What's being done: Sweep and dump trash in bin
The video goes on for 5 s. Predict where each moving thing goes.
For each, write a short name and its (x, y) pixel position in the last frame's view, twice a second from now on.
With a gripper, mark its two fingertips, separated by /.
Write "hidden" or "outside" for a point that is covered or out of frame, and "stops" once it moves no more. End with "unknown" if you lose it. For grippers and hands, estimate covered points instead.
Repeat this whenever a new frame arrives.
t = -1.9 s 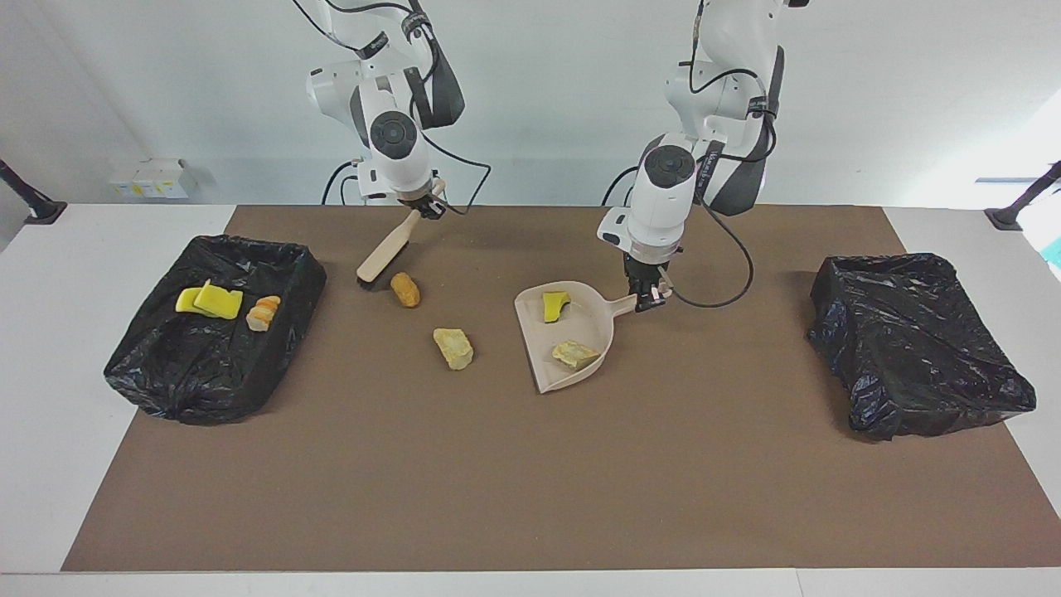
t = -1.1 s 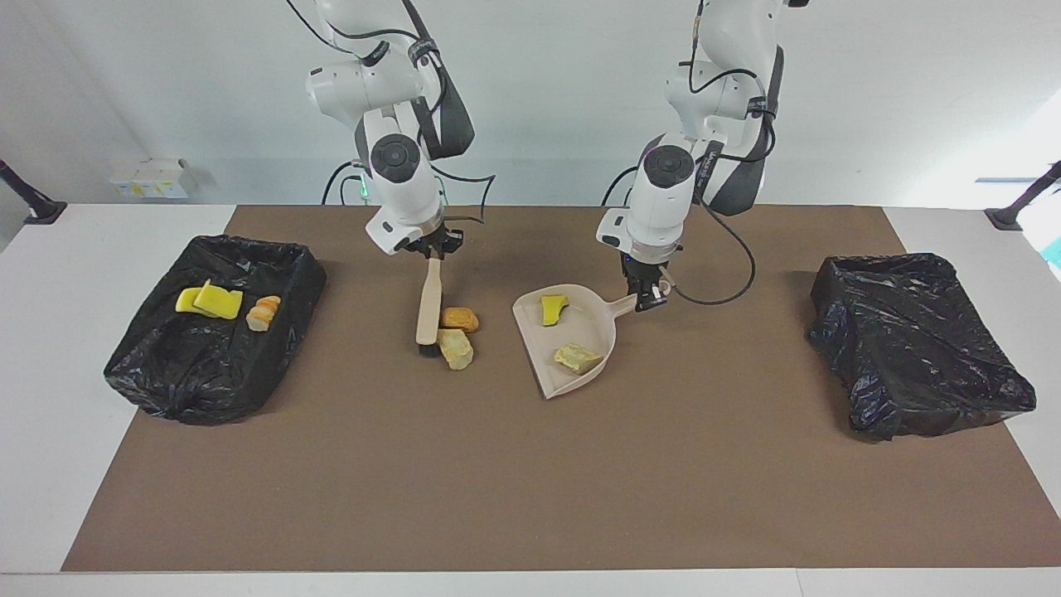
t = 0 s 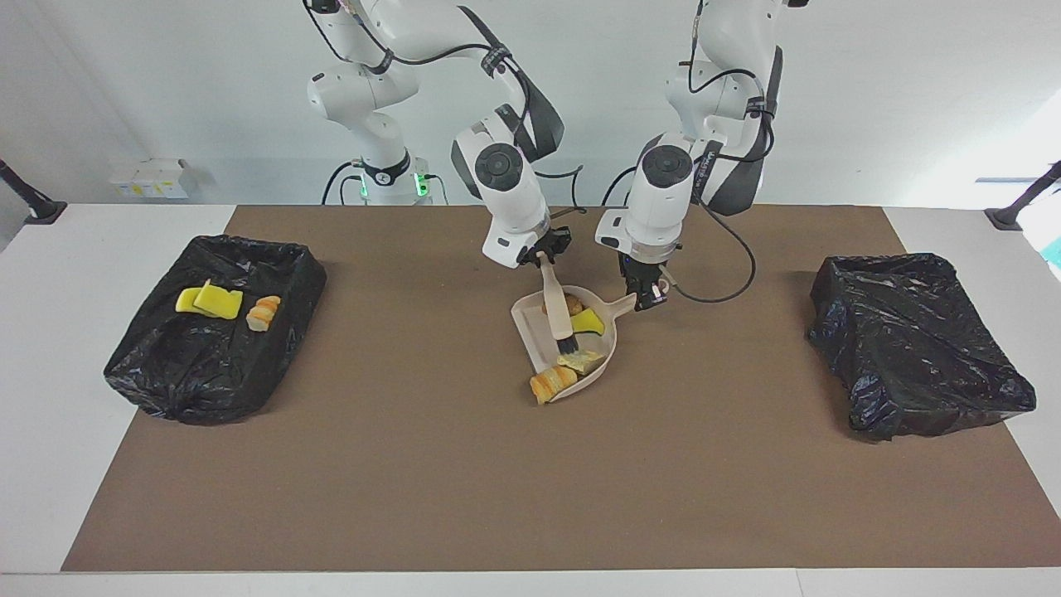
beige hand brush: (557, 307) (529, 284) (484, 307) (484, 330) (497, 356) (510, 371) (529, 363) (541, 360) (549, 360) (572, 343) (587, 314)
beige dustpan: (569, 337) (570, 347) (572, 353) (570, 360) (583, 365) (589, 365) (597, 355) (604, 346) stops
orange-brown nugget: (569, 305) (560, 317) (557, 325) (554, 332) (565, 338) (571, 338) (580, 326) (589, 315) (594, 309) stops
yellow sponge piece: (587, 322) (585, 330) (585, 335) (582, 341) (595, 347) (601, 347) (609, 336) (617, 327) stops
pale bread chunk: (582, 360) (585, 366) (590, 371) (587, 381) (601, 386) (607, 387) (613, 377) (617, 368) (618, 363) (622, 357) (627, 347)
croissant piece with striped crust: (552, 383) (555, 393) (559, 398) (552, 408) (568, 418) (574, 419) (580, 412) (583, 405) (581, 401) (590, 391) (608, 373)
robot's left gripper: (631, 298)/(639, 309) (626, 297)/(636, 307) (623, 298)/(635, 307) (621, 305)/(632, 314) (632, 307)/(644, 317) (637, 307)/(650, 316) (646, 303)/(659, 312) (658, 291)/(668, 303) (666, 292)/(676, 304) stops
robot's right gripper: (539, 264)/(550, 261) (511, 238)/(523, 234) (467, 261)/(479, 258) (464, 282)/(477, 279) (476, 309)/(488, 306) (487, 322)/(500, 319) (506, 314)/(518, 310) (511, 315)/(523, 311) (519, 317)/(530, 313) (549, 299)/(560, 296) (573, 269)/(585, 266)

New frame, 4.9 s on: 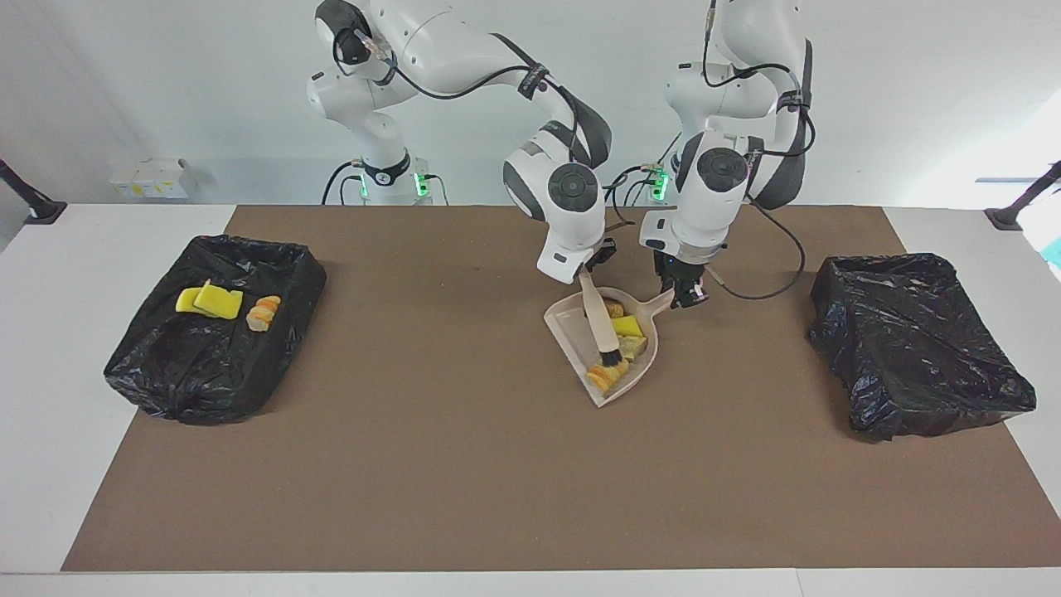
beige hand brush: (597, 318) (554, 299) (541, 271) (539, 254) (547, 246) (560, 248) stops
beige dustpan: (607, 340) (607, 340) (607, 340) (607, 340) (610, 343) (649, 344) (750, 331) (853, 307) (945, 283) (998, 284) (1012, 292)
orange-brown nugget: (603, 308) (600, 310) (600, 310) (600, 310) (603, 320) (635, 321) (724, 308) (821, 284) (908, 261) (940, 265) (903, 279)
yellow sponge piece: (625, 327) (622, 328) (622, 328) (622, 328) (625, 332) (662, 329) (754, 313) (853, 288) (947, 265) (975, 275) (922, 300)
pale bread chunk: (628, 347) (623, 347) (623, 347) (623, 347) (630, 350) (669, 349) (768, 332) (871, 307) (966, 285) (977, 304) (918, 337)
croissant piece with striped crust: (608, 373) (608, 371) (608, 371) (608, 371) (618, 378) (663, 381) (772, 369) (879, 344) (966, 321) (971, 340) (907, 369)
robot's left gripper: (666, 295)/(675, 307) (666, 295)/(675, 307) (659, 284)/(683, 313) (654, 289)/(678, 318) (661, 301)/(671, 311) (696, 293)/(709, 303) (770, 272)/(786, 279) (885, 243)/(902, 252) (1016, 214)/(1035, 223) outside outside
robot's right gripper: (576, 273)/(587, 270) (537, 249)/(549, 246) (530, 210)/(542, 209) (525, 209)/(537, 208) (531, 204)/(542, 203) (547, 208)/(558, 208) (545, 214)/(563, 213) (530, 202)/(571, 202) (492, 202)/(538, 193) (431, 201)/(480, 187) (361, 200)/(416, 191)

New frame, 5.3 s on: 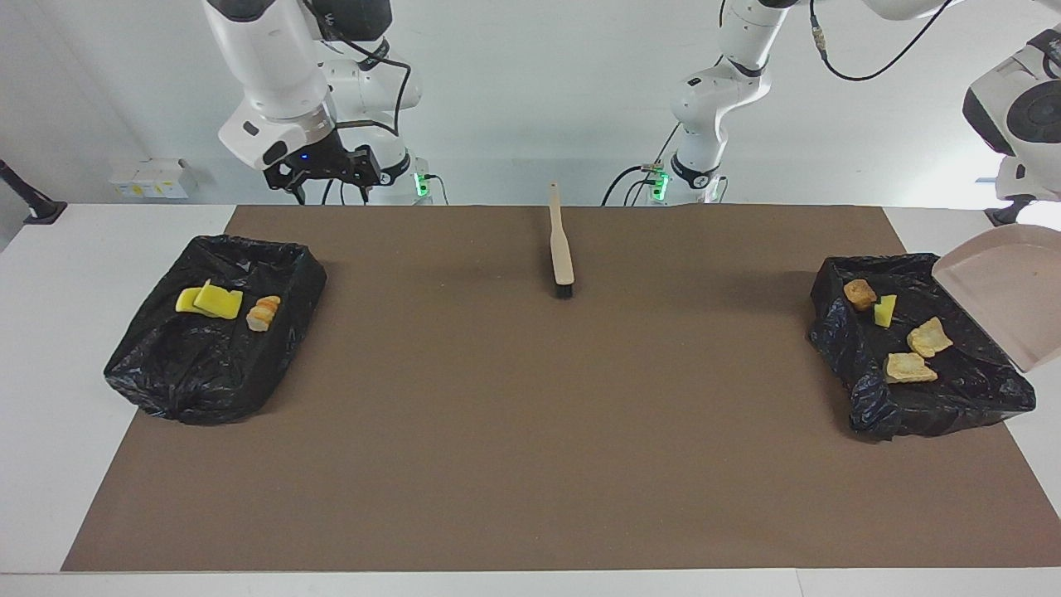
beige dustpan: (1020, 290) (1011, 295) (959, 307) (833, 331) (706, 345) (604, 382) (570, 401) (564, 406) stops
robot's left gripper: outside outside (1007, 224)/(1030, 231) (835, 250)/(857, 254) (697, 268)/(715, 270) (590, 314)/(606, 314) (560, 332)/(575, 332) (553, 338)/(568, 338) (553, 344)/(568, 344) (551, 345)/(585, 347) (607, 336)/(656, 335)
robot's right gripper: (302, 200)/(361, 198) (251, 199)/(311, 202) (259, 195)/(317, 200) (254, 210)/(312, 215) stops

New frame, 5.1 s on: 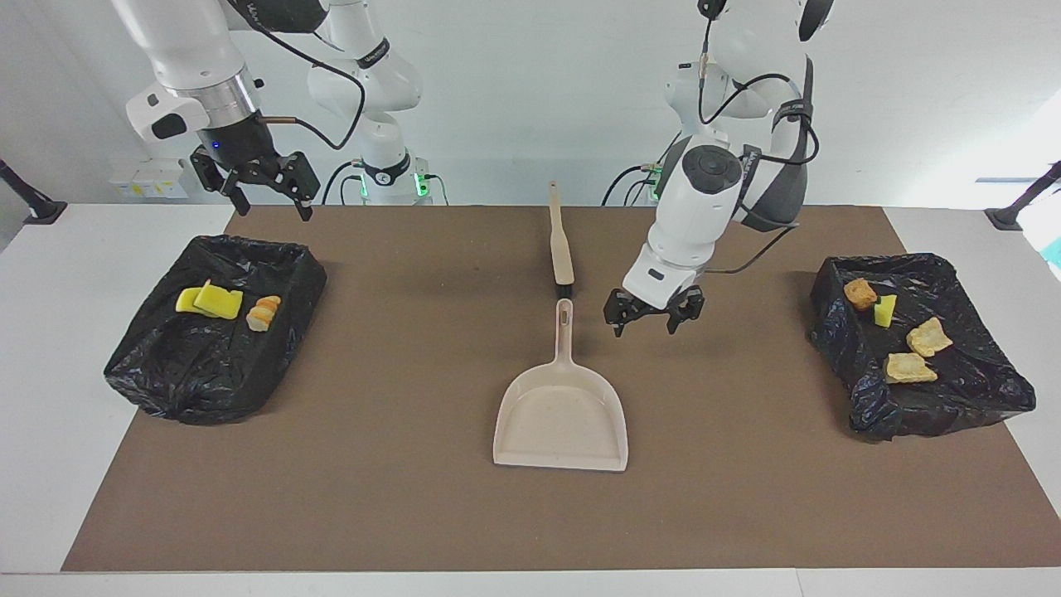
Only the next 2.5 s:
robot's left gripper: (621, 332)/(670, 329) (695, 283)/(750, 284) (737, 246)/(794, 246) (784, 215)/(841, 212) (792, 208)/(849, 204) (803, 198)/(860, 194)

